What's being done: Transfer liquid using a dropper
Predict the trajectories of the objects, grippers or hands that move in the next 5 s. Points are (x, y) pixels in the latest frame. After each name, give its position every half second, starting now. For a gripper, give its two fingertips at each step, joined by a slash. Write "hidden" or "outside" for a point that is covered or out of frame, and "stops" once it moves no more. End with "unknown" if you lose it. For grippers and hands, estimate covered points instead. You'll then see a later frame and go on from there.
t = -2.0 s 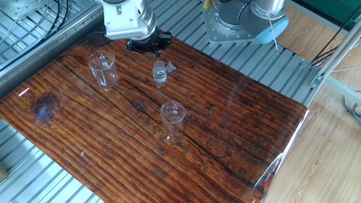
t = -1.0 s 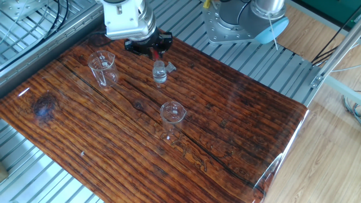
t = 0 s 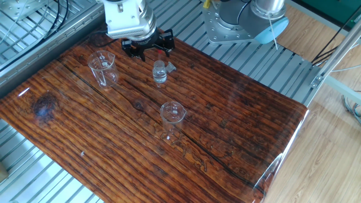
gripper: (168, 54)/(146, 59) (167, 52)/(146, 56) (163, 52)/(144, 55) (165, 49)/(147, 51) (165, 47)/(147, 47) (162, 48)/(145, 47) (164, 50)/(147, 48) (163, 52)/(147, 49) (165, 49)/(149, 46) (169, 47)/(154, 44) (168, 51)/(153, 46)

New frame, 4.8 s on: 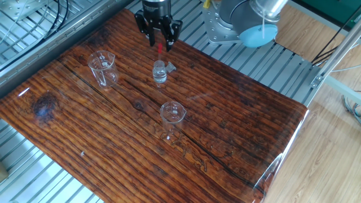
gripper: (169, 50)/(154, 46) (166, 52)/(151, 48) (164, 56)/(149, 52) (166, 60)/(151, 55) (165, 59)/(149, 55) (167, 62)/(153, 59) (168, 57)/(155, 54) (167, 57)/(155, 55) stops

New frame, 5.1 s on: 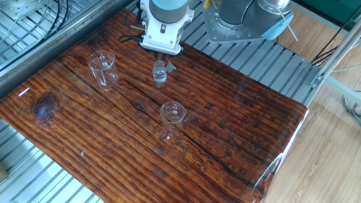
glass dropper with red bulb: (160, 62) (160, 62) (160, 62) (159, 62) (159, 62) (160, 62) (160, 60) (160, 56) (160, 50) (161, 44) (161, 40)
gripper: (164, 57)/(157, 55) (164, 57)/(157, 55) (164, 57)/(156, 55) (163, 57)/(157, 55) (163, 57)/(158, 55) (164, 56)/(159, 55) (165, 54)/(160, 53) (164, 50)/(160, 50) (164, 44)/(160, 43) (164, 39)/(160, 38) (164, 31)/(160, 31)

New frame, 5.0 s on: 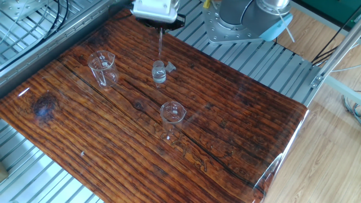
glass dropper with red bulb: (161, 40) (164, 43) (165, 43) (162, 41) (166, 47) (167, 52) (169, 58) (171, 65) (173, 76) (175, 91) (174, 98)
gripper: (164, 31)/(160, 31) (167, 32)/(163, 32) (169, 33)/(165, 33) (165, 30)/(162, 29) (168, 36)/(165, 36) (180, 51)/(176, 51) (179, 52)/(175, 51) (173, 50)/(169, 49) (176, 57)/(172, 57) (180, 74)/(176, 74) (179, 82)/(175, 82)

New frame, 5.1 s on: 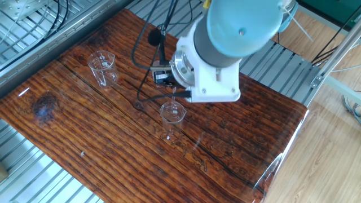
glass dropper with red bulb: (174, 99) (174, 103) (173, 105) (173, 109) (173, 111) (173, 113) (173, 114) stops
gripper: (178, 83)/(174, 83) (178, 88)/(174, 88) (178, 92)/(174, 93) (177, 97)/(174, 97) (176, 99)/(173, 99) (176, 101)/(173, 101) (177, 102)/(173, 102) (177, 104)/(174, 104) (177, 105)/(174, 106) stops

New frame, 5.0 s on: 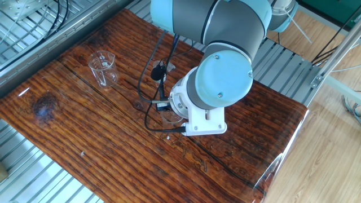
gripper: (178, 107)/(174, 107) (178, 108)/(174, 108) (178, 108)/(174, 108) (179, 108)/(173, 108) (179, 108)/(173, 108) (178, 107)/(172, 107) (177, 107)/(171, 107) (178, 107)/(170, 108) (180, 106)/(172, 107) (182, 97)/(173, 98) (181, 86)/(169, 87)

